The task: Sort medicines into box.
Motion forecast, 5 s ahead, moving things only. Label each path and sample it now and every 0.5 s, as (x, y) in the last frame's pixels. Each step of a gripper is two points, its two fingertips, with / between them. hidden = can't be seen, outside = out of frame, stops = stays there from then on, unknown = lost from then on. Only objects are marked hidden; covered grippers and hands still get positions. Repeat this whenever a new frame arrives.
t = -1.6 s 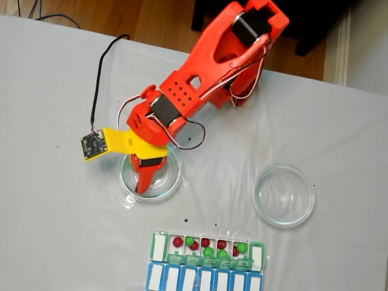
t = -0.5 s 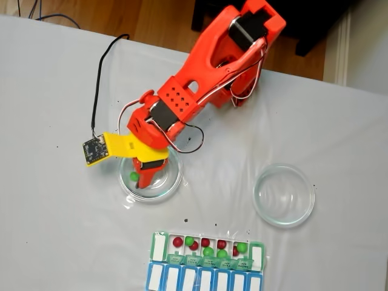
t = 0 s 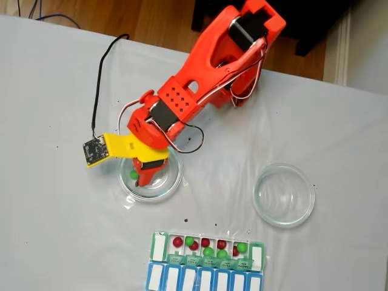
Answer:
robot gripper: (141, 186)/(136, 185) (140, 188)/(136, 186) (140, 189)/(136, 187) (140, 185)/(136, 181) (140, 176)/(136, 169) (148, 187)/(144, 179) (171, 224)/(167, 216) (174, 244)/(171, 237) (170, 252)/(168, 245) stops

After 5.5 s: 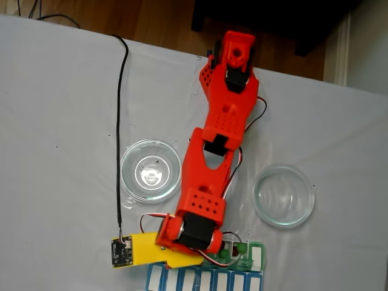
green FRI lid: hidden hidden hidden (174, 270) hidden hidden hidden hidden (175, 261) stops
robot gripper: (175, 253)/(173, 246) (177, 255)/(175, 248) (178, 257)/(175, 248) (178, 257)/(175, 247) (177, 255)/(174, 245) (176, 253)/(173, 244) (182, 246)/(178, 238) (192, 236)/(189, 229) (203, 225)/(199, 219) (230, 242)/(225, 238) (250, 269)/(245, 265)

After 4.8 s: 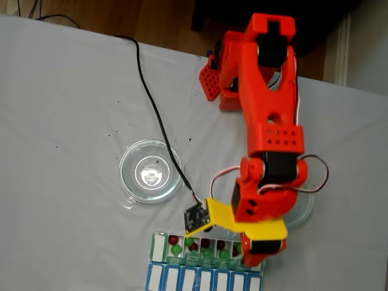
green MON lid: (244, 264) (244, 264) (244, 264) (244, 264) hidden (244, 264) (242, 259) (241, 258) stops
robot gripper: (249, 266)/(243, 263) (251, 272)/(247, 269) (248, 269)/(244, 265) (247, 267)/(243, 263) (244, 274)/(240, 271) (249, 265)/(245, 262) (244, 254)/(240, 250) (241, 254)/(237, 250) (239, 257)/(236, 253) (237, 260)/(234, 256) (236, 260)/(232, 257)

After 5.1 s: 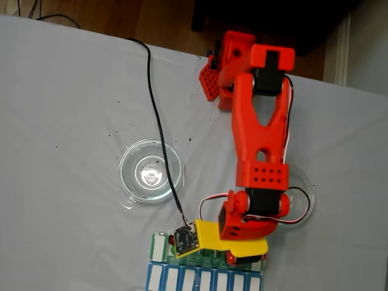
green TUE lid: (227, 264) (226, 262) (225, 259) (225, 258) hidden hidden hidden (224, 256) (224, 253) hidden hidden
green WED lid: (210, 263) (210, 263) (210, 263) (210, 263) (210, 263) (210, 263) (210, 263) (210, 263) (210, 263) hidden (208, 253)
robot gripper: (236, 260)/(232, 257) (234, 259)/(231, 256) (233, 257)/(229, 254) (231, 258)/(227, 255) (228, 265)/(225, 262) (225, 272)/(222, 268) (212, 285)/(207, 280) (222, 260)/(219, 257) (221, 252)/(218, 249) (215, 257)/(211, 254) (215, 246)/(211, 242)

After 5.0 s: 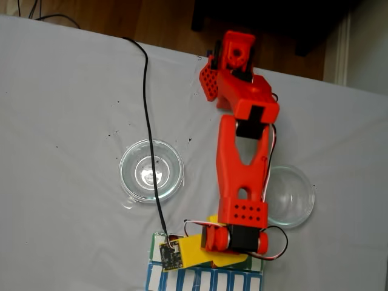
robot gripper: (215, 246)/(211, 242) (209, 250)/(205, 247) (194, 284)/(190, 280) (195, 271)/(192, 267) (195, 260)/(191, 256) (194, 255)/(190, 251) (193, 250)/(190, 247) (191, 253)/(188, 250) (194, 267)/(190, 264) (182, 268)/(179, 265) (177, 267)/(173, 263)

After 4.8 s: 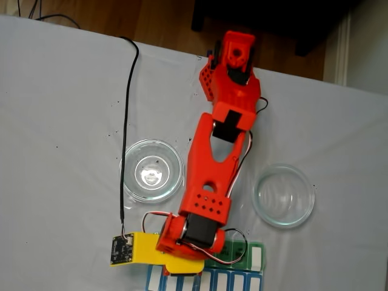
robot gripper: (176, 269)/(172, 265) (178, 264)/(174, 260) (176, 258)/(173, 254) (175, 251)/(171, 248) (175, 246)/(172, 243) (177, 240)/(174, 237) (199, 223)/(195, 220) (223, 188)/(218, 185) (224, 147)/(220, 145) (222, 150)/(217, 149) (221, 152)/(217, 151)

